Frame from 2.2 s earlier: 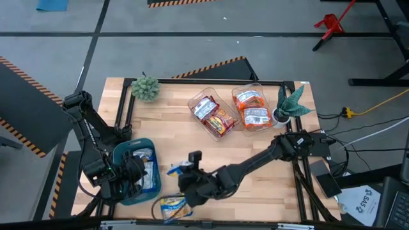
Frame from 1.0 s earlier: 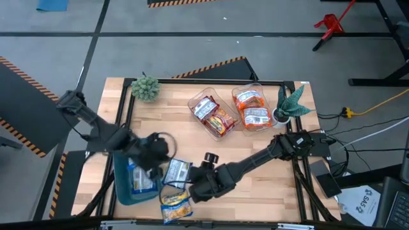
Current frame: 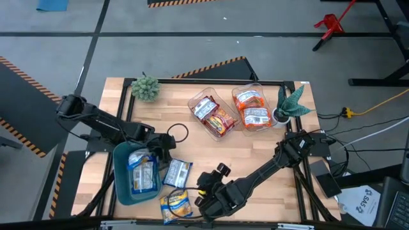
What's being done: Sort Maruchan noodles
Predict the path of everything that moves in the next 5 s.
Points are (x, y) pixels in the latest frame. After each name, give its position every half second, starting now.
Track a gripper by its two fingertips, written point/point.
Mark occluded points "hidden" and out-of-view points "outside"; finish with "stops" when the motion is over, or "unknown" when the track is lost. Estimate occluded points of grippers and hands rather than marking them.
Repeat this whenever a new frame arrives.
blue and yellow noodle packet: (178, 173) (178, 170) (177, 169) (177, 170) (178, 170) (179, 169) (179, 168) (179, 165) (174, 164) (146, 172) (141, 176)
robot's left gripper: (172, 160)/(172, 160) (173, 161)/(173, 161) (172, 161)/(172, 161) (173, 160)/(173, 160) (174, 159)/(174, 159) (174, 159)/(174, 159) (174, 159)/(174, 159) (175, 158)/(175, 158) (175, 142)/(175, 142) (147, 118)/(147, 118) (130, 108)/(130, 108)
robot's right gripper: (200, 183)/(205, 176) (200, 182)/(205, 174) (187, 188)/(185, 180) (186, 181)/(183, 174) (188, 187)/(183, 179) (185, 184)/(179, 172) (181, 174)/(178, 165) (181, 170)/(180, 167) (178, 167)/(178, 163) (150, 177)/(150, 173) (144, 176)/(145, 172)

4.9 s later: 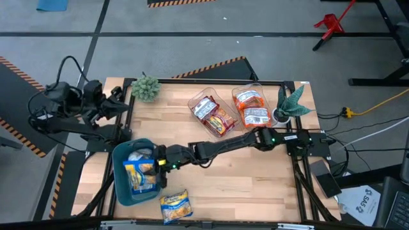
robot's left gripper: (130, 107)/(130, 107) (131, 108)/(131, 108) (132, 107)/(132, 107) (133, 109)/(133, 109) (135, 108)/(135, 108) (137, 106)/(137, 106) (138, 108)/(138, 108) (139, 108)/(139, 108) (141, 113)/(141, 113) stops
robot's right gripper: (143, 174)/(144, 171) (147, 179)/(148, 176) (148, 183)/(149, 176) (145, 174)/(146, 163) (151, 166)/(151, 164) (149, 173)/(149, 173) (159, 172)/(159, 172) (153, 172)/(153, 172) (160, 169)/(160, 169) (193, 201)/(192, 196) (180, 208)/(177, 200)

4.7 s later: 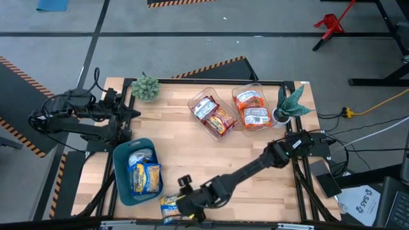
blue and yellow noodle packet: (176, 208) (179, 197) (183, 185) (189, 167) (189, 167) (190, 167) (191, 166) (191, 166) (192, 166) (193, 166) (196, 167)
robot's left gripper: (141, 114)/(141, 114) (141, 112)/(141, 112) (141, 111)/(141, 111) (155, 123)/(155, 123) (176, 147)/(176, 147) (181, 159)/(181, 159) (182, 160)/(182, 160) (182, 160)/(182, 160) (182, 160)/(182, 160) (184, 160)/(184, 160) (186, 162)/(186, 162)
robot's right gripper: (182, 206)/(179, 197) (181, 206)/(177, 198) (190, 165)/(189, 158) (198, 161)/(199, 153) (218, 183)/(221, 175) (219, 189)/(225, 183) (217, 176)/(223, 170) (236, 162)/(243, 156) (211, 163)/(216, 162) (207, 162)/(214, 161) (195, 163)/(203, 161)

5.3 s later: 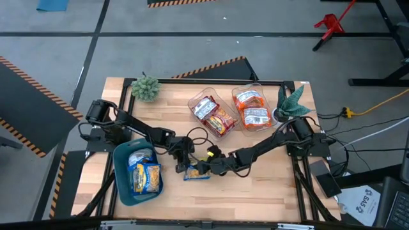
blue and yellow noodle packet: (197, 169) (197, 169) (190, 167) (164, 161) (142, 155) (142, 155) (141, 156) (142, 156) (143, 156) (143, 158) (142, 161)
robot's left gripper: (187, 163)/(187, 163) (188, 163)/(188, 163) (177, 145)/(177, 145) (154, 125)/(154, 125) (144, 117)/(144, 117) (144, 116)/(144, 116) (144, 115)/(144, 115) (144, 117)/(144, 117) (145, 118)/(145, 118) (152, 127)/(152, 127) (153, 135)/(153, 135)
robot's right gripper: (193, 166)/(201, 164) (195, 166)/(198, 165) (189, 164)/(191, 163) (160, 151)/(163, 149) (142, 155)/(144, 153) (143, 155)/(146, 152) (140, 152)/(144, 148) (147, 149)/(151, 142) (155, 150)/(157, 147) (151, 158)/(151, 157) (155, 155)/(155, 154)

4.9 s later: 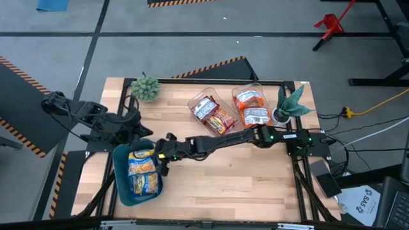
robot's left gripper: (153, 133)/(153, 133) (156, 151)/(156, 151) (152, 162)/(152, 162) (146, 154)/(146, 154) (152, 152)/(152, 152) (139, 132)/(139, 132) (135, 139)/(135, 139) (121, 148)/(121, 148) (127, 149)/(127, 149) (147, 162)/(147, 162) (148, 160)/(148, 160)
robot's right gripper: (152, 157)/(152, 157) (180, 139)/(180, 139) (188, 138)/(188, 138) (190, 139)/(190, 139) (202, 139)/(202, 138) (266, 115)/(266, 115) (260, 132)/(260, 132) (265, 128)/(265, 128) (273, 115)/(273, 115) (258, 131)/(258, 131) (257, 142)/(257, 142)

